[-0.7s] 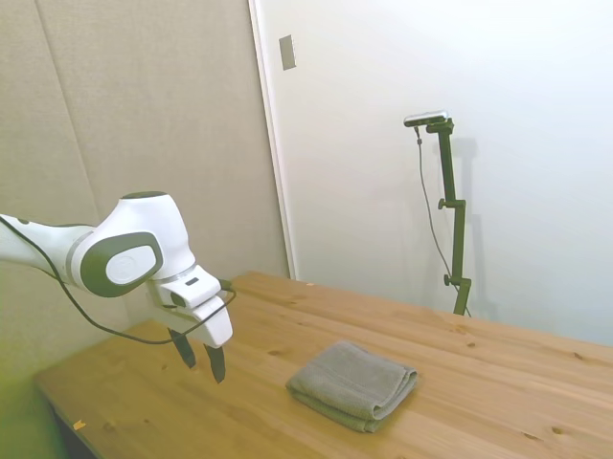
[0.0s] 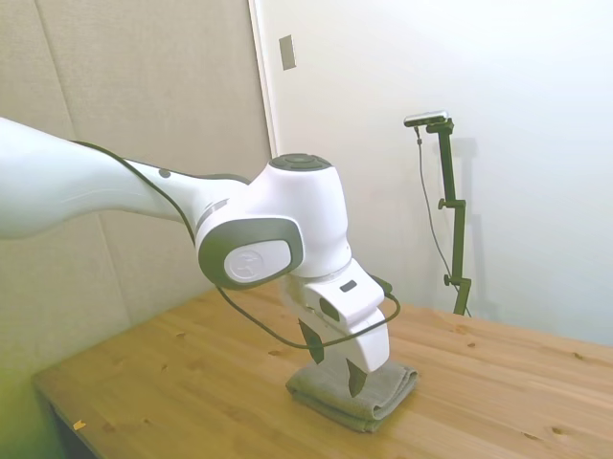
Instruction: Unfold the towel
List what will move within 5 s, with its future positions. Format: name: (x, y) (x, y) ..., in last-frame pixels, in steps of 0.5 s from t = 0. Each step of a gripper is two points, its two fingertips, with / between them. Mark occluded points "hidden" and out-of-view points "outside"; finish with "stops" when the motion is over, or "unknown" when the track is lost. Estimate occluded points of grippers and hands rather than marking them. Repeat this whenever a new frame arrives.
gray towel: (352, 385) (352, 385) (352, 385) (352, 385) (352, 385) (352, 385) (344, 374) (334, 369) (325, 374) (320, 377) (320, 377)
gripper: (355, 390)/(322, 360) (408, 425)/(374, 388) (388, 425)/(357, 385) (384, 429)/(354, 390) (375, 420)/(355, 394) (369, 409)/(362, 401) (331, 336)/(331, 336) (275, 302)/(275, 302) (254, 324)/(254, 324) (268, 309)/(258, 306) (292, 306)/(265, 299)

